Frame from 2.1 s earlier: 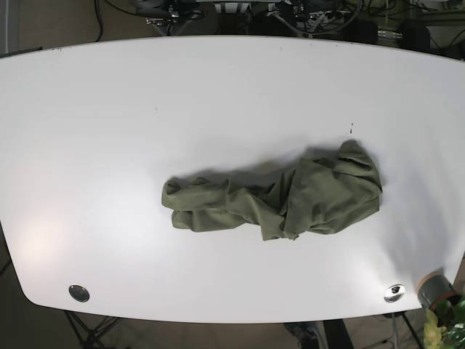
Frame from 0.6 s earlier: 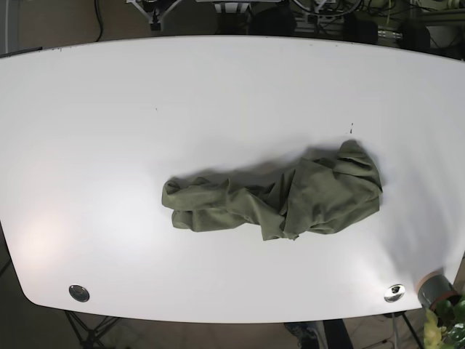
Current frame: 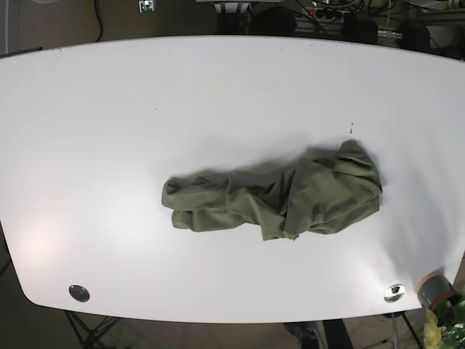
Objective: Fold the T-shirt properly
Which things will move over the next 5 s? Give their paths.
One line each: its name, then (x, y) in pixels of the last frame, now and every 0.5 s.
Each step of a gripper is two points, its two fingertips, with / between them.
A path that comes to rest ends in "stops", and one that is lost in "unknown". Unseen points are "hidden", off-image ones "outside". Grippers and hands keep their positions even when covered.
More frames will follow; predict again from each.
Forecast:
robot's left gripper: outside outside outside (349, 14)/(311, 10) (355, 28)/(318, 25) (371, 60)/(333, 60) (375, 83)/(332, 83) (376, 88)/(333, 89) (377, 90)/(334, 91) (382, 90)/(339, 91) (382, 90)/(339, 91)
robot's right gripper: outside outside outside outside/(138, 0) (142, 59)/(135, 59) (143, 108)/(130, 109) (159, 147)/(138, 151) (204, 182)/(173, 195) (248, 190)/(216, 212) (278, 184)/(252, 211) (248, 203)/(220, 228)

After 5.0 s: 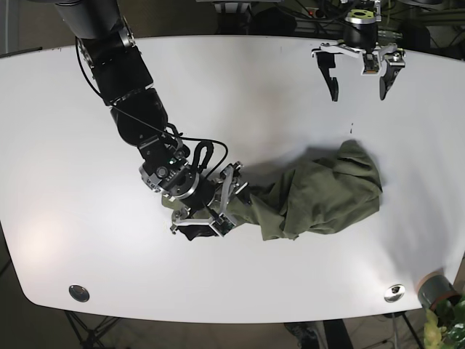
olive green T-shirt: (285, 197) (285, 197) (285, 197) (270, 193) (256, 190) (241, 186) (209, 174) (212, 173) stops
robot's left gripper: (382, 90)/(339, 91) (382, 92)/(339, 93) (382, 92)/(339, 93) (385, 94)/(341, 94) (384, 99)/(342, 99) (359, 106)/(317, 104) (355, 112)/(312, 109) stops
robot's right gripper: (247, 203)/(219, 228) (301, 168)/(281, 201) (320, 168)/(304, 200) (309, 174)/(292, 203) (286, 179)/(285, 181) (227, 193)/(225, 195) (200, 179)/(185, 187) (206, 146)/(178, 162) (203, 126)/(177, 135) (201, 117)/(177, 123) (222, 115)/(201, 122)

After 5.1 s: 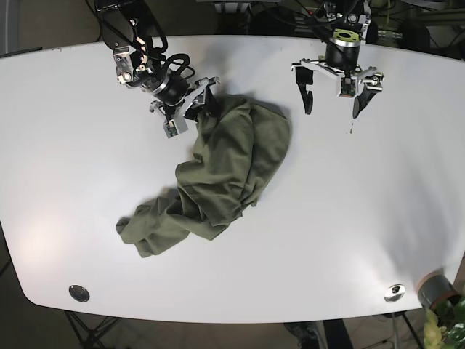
olive green T-shirt: (214, 173) (210, 180) (206, 195) (205, 234) (203, 262) (201, 271) (199, 280) (198, 284) stops
robot's left gripper: (356, 109)/(313, 105) (356, 109)/(314, 105) (328, 114)/(285, 107) (323, 113)/(280, 105) (310, 120)/(266, 110) (295, 147)/(250, 134) (290, 155)/(248, 142) (262, 186)/(223, 170) (230, 205)/(194, 187) (232, 214)/(198, 200) (215, 211)/(196, 202)
robot's right gripper: (217, 115)/(204, 119) (204, 116)/(202, 117) (189, 217)/(186, 219) (198, 320)/(194, 323) outside outside outside stops

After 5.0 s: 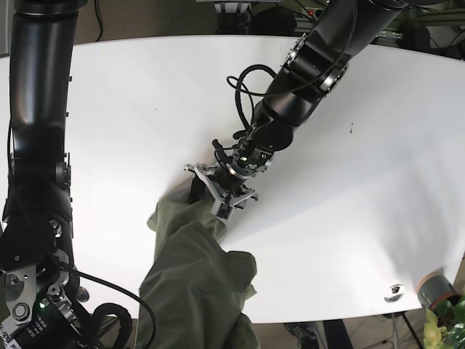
olive green T-shirt: (196, 284) (200, 287) (205, 290) (240, 293) (258, 283) (258, 265) (258, 246) (263, 215) (270, 181) (276, 148) (282, 136)
robot's left gripper: (215, 211)/(196, 202) (210, 207)/(209, 206) (265, 247)/(264, 246) (341, 280)/(340, 280) (412, 309)/(411, 309) (451, 325)/(451, 326) (417, 255)/(416, 255) (402, 182)/(401, 181) (411, 125)/(410, 125) (418, 92)/(418, 92) (421, 88)/(420, 88)
robot's right gripper: outside outside outside outside outside outside (100, 295)/(97, 295) (99, 215)/(96, 214) (103, 161)/(101, 160) (118, 119)/(117, 118) (127, 112)/(116, 106)

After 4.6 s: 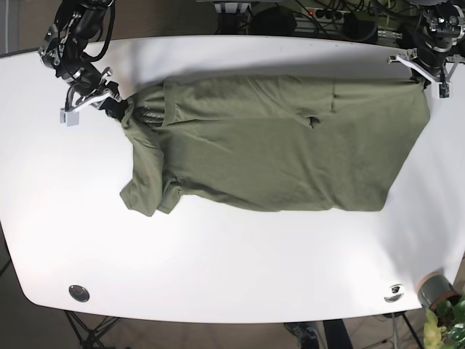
olive green T-shirt: (278, 141) (283, 135) (283, 134) (291, 131) (292, 130) stops
robot's left gripper: (422, 89)/(421, 89) (421, 88)/(420, 88) (448, 85)/(416, 85) outside/(435, 82) (459, 81)/(427, 80) (452, 77)/(419, 72) (440, 69)/(409, 58) (419, 69)/(389, 52) (426, 119)/(394, 107) (446, 179)/(413, 171) (460, 197)/(432, 198)
robot's right gripper: (122, 115)/(120, 114) (127, 111)/(112, 103) (137, 145)/(120, 138) (148, 163)/(129, 155) (183, 144)/(164, 139) (175, 137)/(171, 136) stops

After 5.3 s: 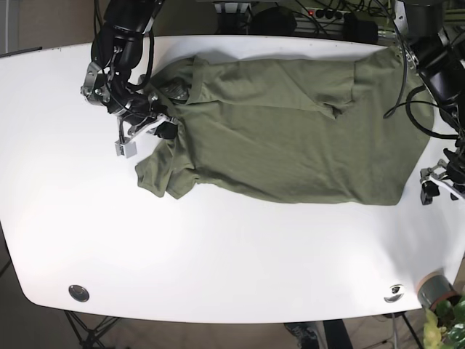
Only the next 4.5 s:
olive green T-shirt: (293, 127) (291, 128) (291, 128) (288, 129) (285, 130) (281, 173) (277, 226) (272, 280) (280, 302) (287, 259)
robot's left gripper: (451, 202)/(425, 205) (419, 202)/(394, 204) (399, 198)/(375, 201) (382, 194)/(370, 194) (383, 191)/(382, 191) (393, 204)/(391, 204) (405, 257)/(403, 257) (438, 335)/(435, 335) outside (454, 285)/(451, 285)
robot's right gripper: (171, 136)/(170, 136) (167, 141)/(166, 140) (167, 143)/(165, 142) (166, 149)/(164, 148) (163, 151)/(162, 151) (148, 196)/(146, 195) (131, 260)/(130, 260) (118, 345)/(116, 345) outside (124, 303)/(122, 303)

